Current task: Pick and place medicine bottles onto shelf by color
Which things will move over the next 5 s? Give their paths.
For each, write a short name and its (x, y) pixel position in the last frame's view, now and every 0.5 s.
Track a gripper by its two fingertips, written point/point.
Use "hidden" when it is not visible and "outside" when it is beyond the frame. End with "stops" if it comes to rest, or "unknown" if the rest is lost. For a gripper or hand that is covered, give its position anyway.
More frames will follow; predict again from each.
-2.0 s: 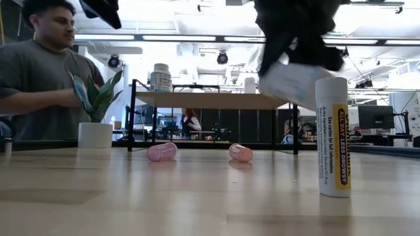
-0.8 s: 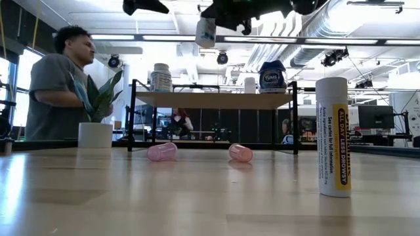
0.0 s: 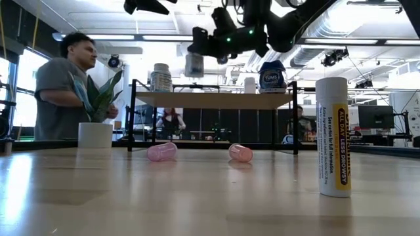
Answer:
white medicine bottle with blue label: (194, 63) (189, 78) (189, 80) stops
robot's left gripper: (167, 12)/(175, 3) (167, 13)/(175, 4) (166, 14)/(174, 5) (162, 21)/(170, 13) (157, 23)/(162, 13) (137, 24)/(136, 8) (99, 21)/outside (51, 16)/outside outside outside outside
robot's right gripper: (189, 49)/(196, 51) (183, 64)/(190, 66) (183, 71)/(191, 73) (184, 68)/(195, 72) (188, 54)/(199, 59) (191, 31)/(201, 39) (199, 11)/(210, 23) (200, 10)/(210, 24) (202, 13)/(213, 28) (204, 19)/(216, 33) (205, 21)/(217, 35)

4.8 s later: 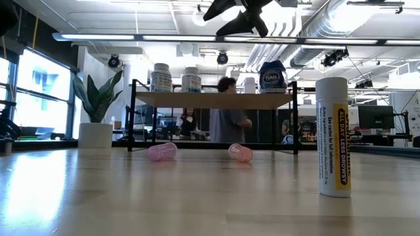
slim amber pill bottle: hidden hidden hidden hidden hidden hidden hidden (181, 47) (186, 68) (187, 71) hidden
robot's left gripper: outside outside outside outside (105, 72)/(87, 58) (184, 38)/(183, 30) (185, 23)/(188, 21) (174, 33)/(178, 32) (181, 61)/(186, 59) (183, 63)/(188, 61) (188, 76)/(192, 74)
robot's right gripper: (205, 20)/(216, 35) (206, 21)/(217, 35) (206, 21)/(217, 35) (206, 21)/(217, 35) (215, 11)/(226, 25) (227, 18)/(238, 29) (233, 32)/(245, 41) (237, 39)/(248, 46) (238, 40)/(250, 47) (240, 42)/(252, 49) (241, 44)/(253, 51)

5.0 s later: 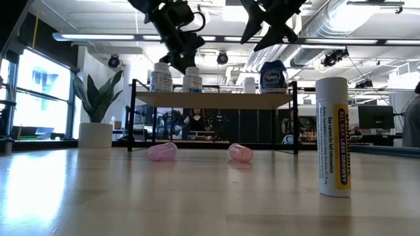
robot's left gripper: (188, 76)/(192, 74) (190, 82)/(195, 81) (187, 84)/(192, 83) (187, 84)/(191, 83) (185, 85)/(191, 83) (185, 85)/(193, 83) (186, 78)/(194, 76) (179, 55)/(187, 52) (175, 21)/(182, 14) (172, 7)/outside outside
robot's right gripper: (241, 44)/(253, 51) (241, 44)/(253, 51) (241, 44)/(253, 51) (241, 44)/(253, 51) (241, 44)/(253, 51) (241, 44)/(253, 51) (242, 41)/(254, 49) (257, 29)/(268, 37) (280, 6)/(291, 19) (314, 5)/(329, 12) (330, 36)/(346, 41)

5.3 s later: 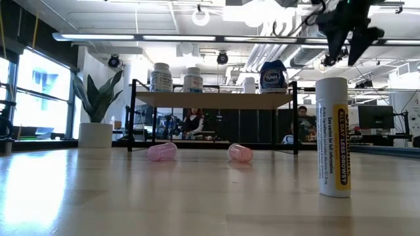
wide amber pill bottle: hidden hidden hidden hidden hidden (347, 140) (336, 113) (322, 79) (302, 45) (279, 48) (256, 67)
robot's left gripper: outside outside outside outside outside outside outside (139, 6)/outside (141, 25)/(148, 16) (141, 32)/(149, 26) (141, 32)/(149, 26)
robot's right gripper: (332, 63)/(349, 67) (324, 97)/(347, 102) (320, 117)/(347, 123) (320, 125)/(348, 132) (321, 133)/(349, 139) (331, 136)/(351, 139) (341, 123)/(358, 124) (313, 78)/(328, 81) (295, 36)/(306, 41) (271, 39)/(281, 43) (248, 62)/(258, 67)

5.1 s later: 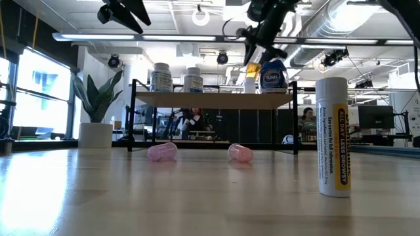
wide amber pill bottle: (252, 71) (251, 83) (253, 86) stops
robot's left gripper: (141, 32)/(149, 26) (141, 32)/(149, 26) (141, 32)/(149, 25) (141, 32)/(149, 25) (141, 32)/(149, 25) (143, 31)/(150, 22) (137, 35)/(146, 23) (131, 61)/(144, 49) (133, 95)/(148, 85) (150, 132)/(167, 125) (150, 158)/(167, 155)
robot's right gripper: (245, 66)/(254, 71) (244, 79)/(253, 84) (249, 83)/(259, 87) (247, 87)/(257, 90) (244, 86)/(256, 91) (243, 80)/(254, 86) (244, 63)/(255, 69) (240, 45)/(251, 54) (237, 34)/(247, 46) (240, 34)/(251, 44) (240, 33)/(251, 44)

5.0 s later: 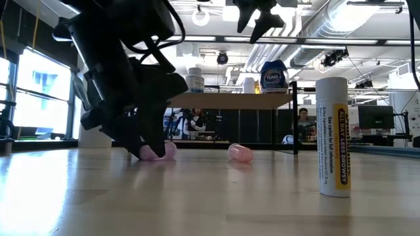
purplish pink pill bottle: (158, 151) (159, 151) (169, 136) (193, 93) (216, 50) (220, 34) (218, 26) (217, 26) (217, 26) (218, 28) (223, 34)
robot's left gripper: (150, 158)/(167, 155) (151, 157)/(158, 157) (160, 144)/(166, 142) (198, 79)/(204, 74) (216, 54)/(221, 49) (218, 40)/(222, 37) (216, 35)/(220, 32) (213, 35)/(218, 32) (214, 35)/(218, 32) (213, 35)/(218, 32) (204, 45)/(214, 41)
robot's right gripper: (240, 33)/(251, 44) (240, 33)/(251, 44) (239, 25)/(249, 40) (226, 4)/(233, 25) (214, 0)/(220, 21) (219, 8)/(223, 26) (215, 14)/(221, 30) (216, 19)/(221, 30) (217, 21)/(220, 28) (217, 21)/(220, 28) (223, 34)/(227, 38)

